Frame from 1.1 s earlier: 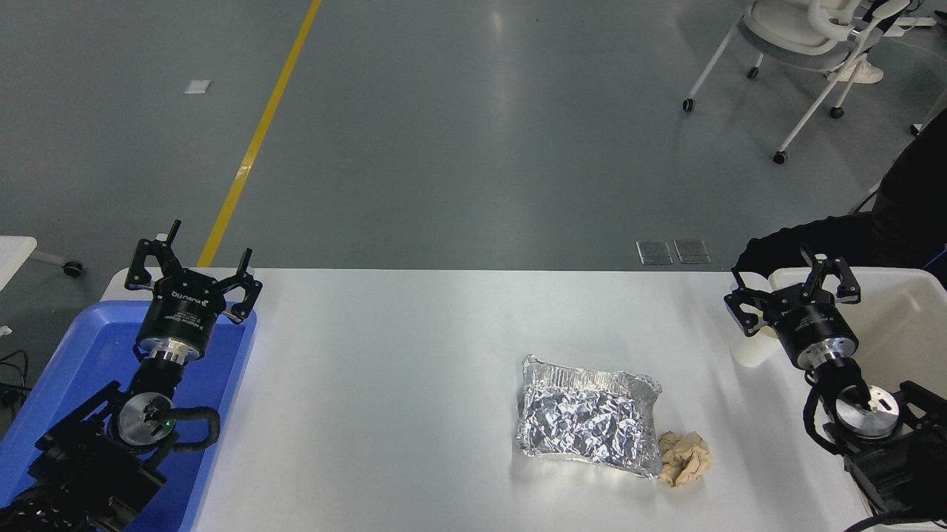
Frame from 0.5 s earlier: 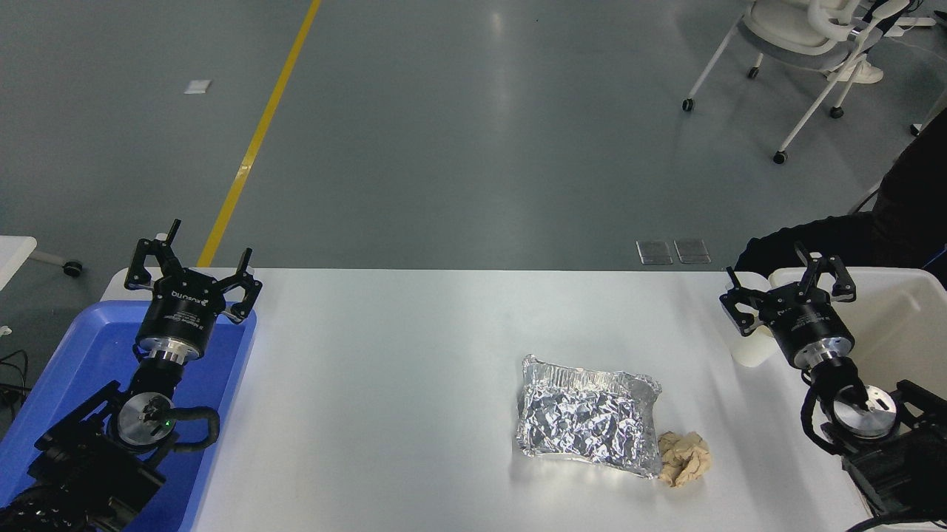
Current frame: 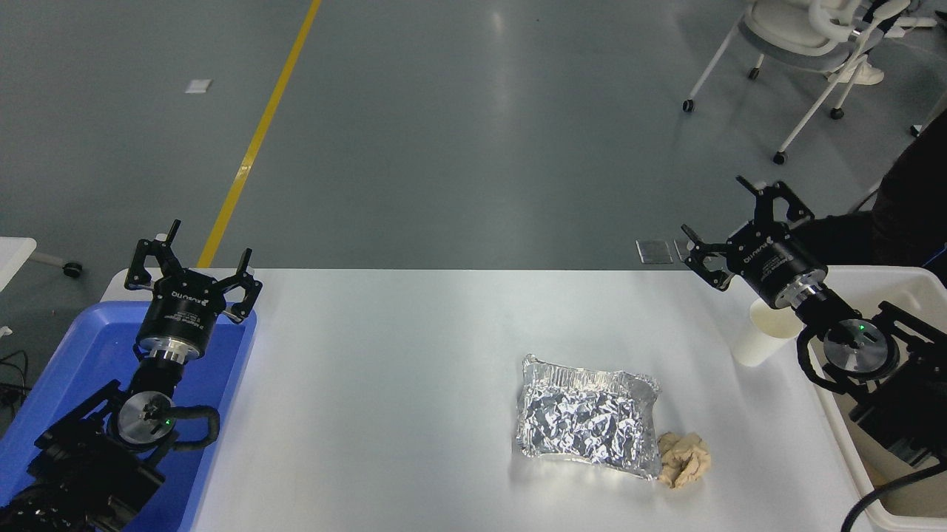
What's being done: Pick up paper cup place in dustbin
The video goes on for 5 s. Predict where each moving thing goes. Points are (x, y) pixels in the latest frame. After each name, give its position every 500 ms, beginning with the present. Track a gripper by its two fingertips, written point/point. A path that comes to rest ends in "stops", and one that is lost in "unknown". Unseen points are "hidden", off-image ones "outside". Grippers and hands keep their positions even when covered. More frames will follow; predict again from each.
robot's right gripper: (728, 178)/(680, 226) (609, 180)/(628, 235) (606, 265)/(667, 281) (598, 315)/(679, 323) (590, 324)/(676, 332) (634, 305)/(716, 307) (765, 260)/(838, 257) (805, 275)/(875, 273) (778, 296)/(842, 298) (780, 315)/(836, 318) (799, 327)/(799, 327)

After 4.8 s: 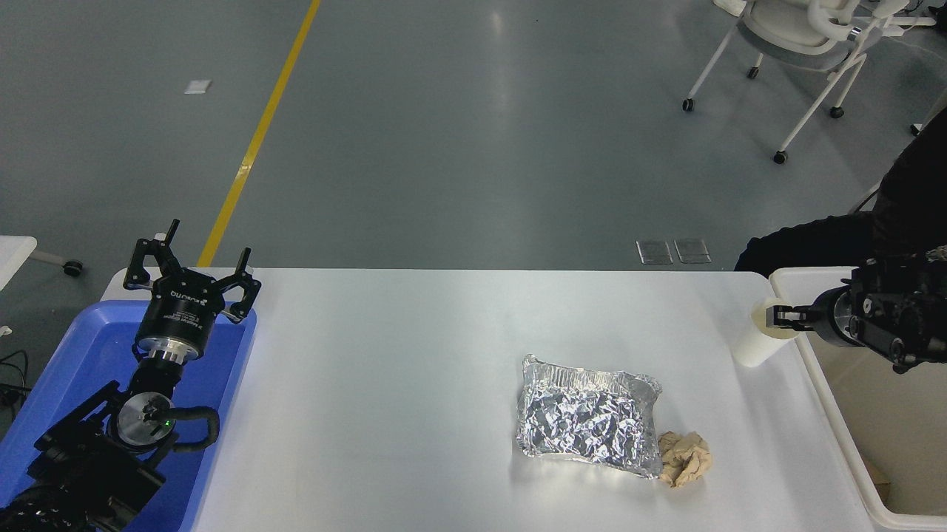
white paper cup: (767, 331) (762, 330) (752, 319) (787, 244) (824, 198) (894, 182) hidden (932, 335) hidden hidden hidden
robot's right gripper: (791, 322)/(813, 324) (792, 327)/(792, 327) (777, 311)/(777, 311) (822, 226)/(822, 226) (861, 168)/(861, 168) outside outside outside (912, 365)/outside (900, 362)/outside (805, 283)/(866, 308)

